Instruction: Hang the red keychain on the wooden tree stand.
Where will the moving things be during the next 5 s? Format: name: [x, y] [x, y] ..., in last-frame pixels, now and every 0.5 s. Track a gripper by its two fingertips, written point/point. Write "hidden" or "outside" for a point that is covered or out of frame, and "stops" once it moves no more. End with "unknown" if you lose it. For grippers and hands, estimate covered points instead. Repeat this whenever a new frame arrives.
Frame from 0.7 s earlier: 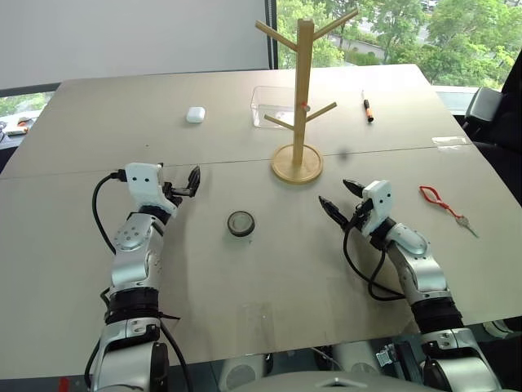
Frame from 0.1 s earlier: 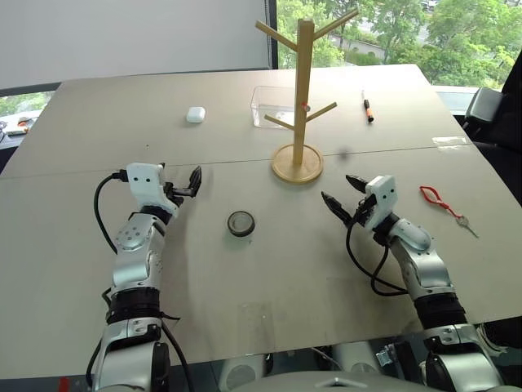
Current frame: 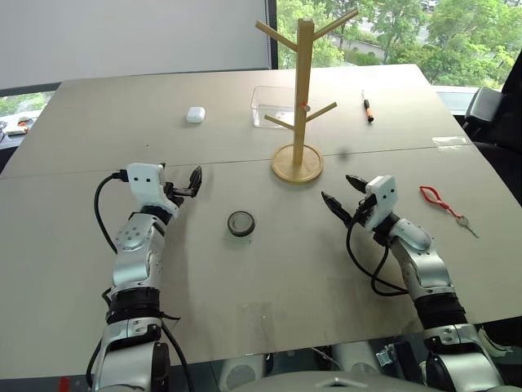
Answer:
black tape roll: [241, 223] [241, 223] [241, 223] [241, 223] [241, 223] [241, 223] [239, 222] [225, 191] [192, 159] [112, 162] [96, 175]
left gripper: [200, 166]/[163, 163] [213, 178]/[183, 166] [227, 190]/[203, 168] [231, 215]/[214, 187] [237, 225]/[222, 198] [242, 222]/[225, 197] [243, 217]/[230, 203] [226, 194]/[219, 181] [195, 171]/[185, 158] [132, 167]/[98, 163] [122, 167]/[83, 163]
right gripper: [321, 191]/[345, 175] [327, 220]/[344, 195] [333, 248]/[343, 215] [332, 258]/[340, 222] [330, 256]/[340, 221] [329, 255]/[341, 220] [329, 255]/[342, 220] [330, 254]/[343, 218] [331, 248]/[344, 212] [330, 231]/[345, 193] [333, 224]/[349, 188]

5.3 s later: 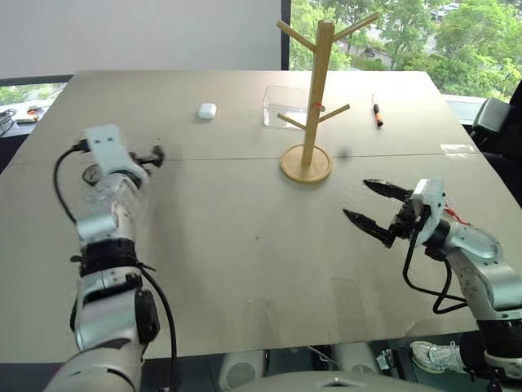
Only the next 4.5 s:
red keychain with key: [447, 209] [447, 209] [447, 209] [447, 209] [448, 210] [450, 212] [392, 142] [338, 126] [322, 128] [313, 132]
left gripper: [158, 146]/[113, 144] [270, 207]/[243, 185] [292, 271]/[275, 232] [293, 285]/[277, 244] [292, 283]/[276, 244] [292, 281]/[275, 243] [290, 199]/[264, 165] [292, 156]/[261, 133] [293, 152]/[262, 130] [293, 149]/[261, 127]
right gripper: [343, 209]/[362, 180] [396, 189]/[422, 180] [428, 202]/[455, 193] [440, 220]/[465, 211] [439, 215]/[457, 209] [440, 211]/[447, 208] [392, 146]/[398, 141] [338, 124]/[344, 118] [321, 121]/[327, 116] [313, 129]/[338, 101]

